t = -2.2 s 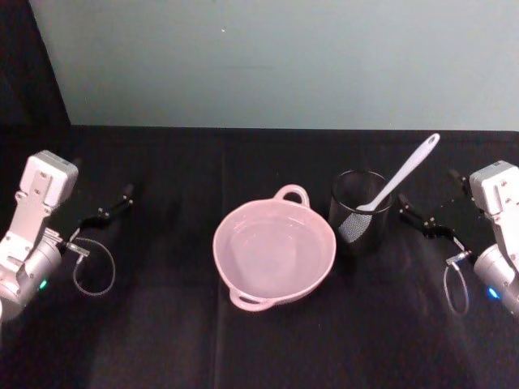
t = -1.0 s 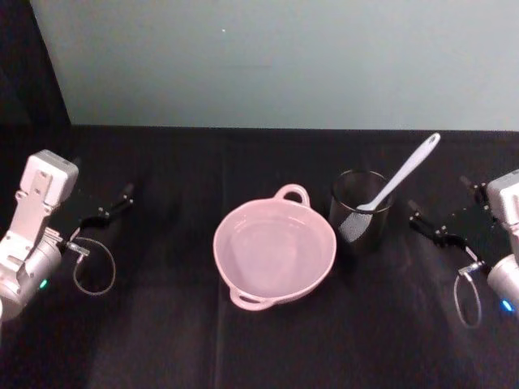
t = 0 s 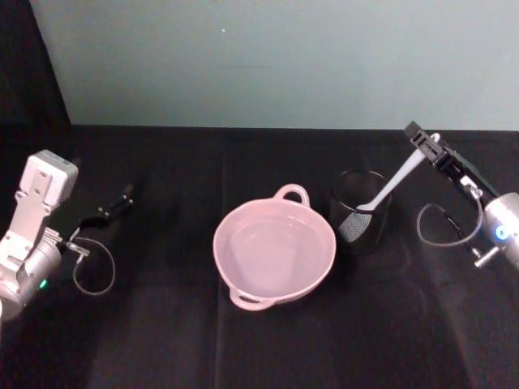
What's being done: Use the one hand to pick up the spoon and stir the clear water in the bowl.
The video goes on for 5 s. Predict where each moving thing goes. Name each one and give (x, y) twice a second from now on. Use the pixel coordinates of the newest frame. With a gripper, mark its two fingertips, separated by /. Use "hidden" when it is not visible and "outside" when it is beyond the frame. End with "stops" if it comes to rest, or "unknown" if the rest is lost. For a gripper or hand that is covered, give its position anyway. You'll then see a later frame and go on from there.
white spatula spoon: (387, 191) (387, 191) (386, 189) (383, 174) (383, 146) (384, 132) (384, 129) (384, 129) (374, 130) (346, 134) (319, 137)
robot's right gripper: (408, 129)/(437, 144) (406, 129)/(429, 140) (416, 134)/(425, 138) (409, 105)/(413, 105) (390, 76)/(394, 74) (384, 55)/(388, 53) (384, 55)/(389, 53) (385, 55)/(389, 53) (384, 55)/(389, 53) (385, 55)/(389, 53) (328, 58)/(332, 55)

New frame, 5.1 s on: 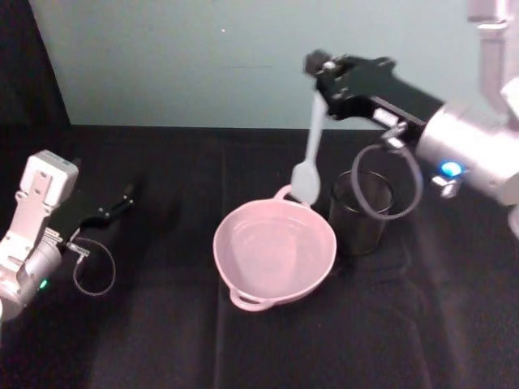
white spatula spoon: (314, 138) (278, 180) (256, 207) (288, 180) (295, 194) (270, 202) (275, 178) (300, 184) (265, 212) (258, 200) (265, 197)
robot's right gripper: (305, 65)/(310, 63) (252, 141)/(256, 139) (233, 146)/(236, 144) (282, 111)/(286, 109) (281, 136)/(285, 134) (248, 144)/(252, 141) (265, 111)/(269, 109) (292, 117)/(295, 115) (246, 154)/(250, 151) (229, 140)/(233, 137) (282, 115)/(286, 113)

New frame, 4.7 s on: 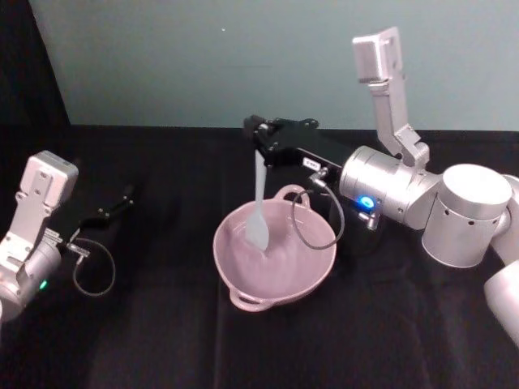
white spatula spoon: (259, 191) (268, 201) (277, 210) (253, 200) (261, 193) (292, 189) (283, 189) (266, 190) (273, 187) (281, 201) (278, 199)
robot's right gripper: (247, 126)/(251, 124) (292, 119)/(295, 117) (261, 146)/(264, 143) (220, 142)/(223, 139) (260, 112)/(264, 110) (291, 117)/(295, 115) (243, 146)/(246, 143) (229, 139)/(233, 136) (286, 110)/(290, 108) (288, 131)/(292, 128) (236, 149)/(240, 147)

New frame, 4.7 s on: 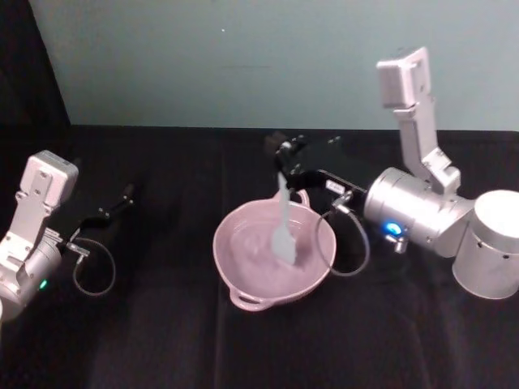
white spatula spoon: (285, 207) (274, 194) (266, 183) (293, 181) (268, 198) (244, 216) (261, 191) (296, 184) (266, 203) (258, 183) (306, 159)
robot's right gripper: (270, 143)/(274, 141) (225, 147)/(229, 144) (256, 117)/(260, 115) (293, 115)/(297, 113) (262, 146)/(266, 144) (224, 155)/(228, 152) (247, 125)/(250, 123) (299, 113)/(303, 111) (249, 145)/(253, 142) (234, 128)/(238, 125) (294, 46)/(298, 43)

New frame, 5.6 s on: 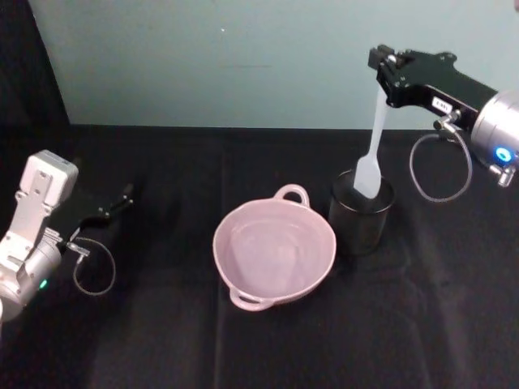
white spatula spoon: (376, 132) (372, 159) (372, 176) (372, 180) (370, 183) (374, 187) (381, 191) stops
robot's right gripper: (372, 59)/(376, 57) (377, 92)/(381, 91) (384, 108)/(387, 107) (387, 118)/(390, 118) (382, 118)/(385, 118) (389, 120)/(395, 120) (416, 130)/(439, 132) (432, 153)/(475, 149) (436, 196)/(484, 177) (421, 192)/(465, 175) (414, 204)/(456, 187)

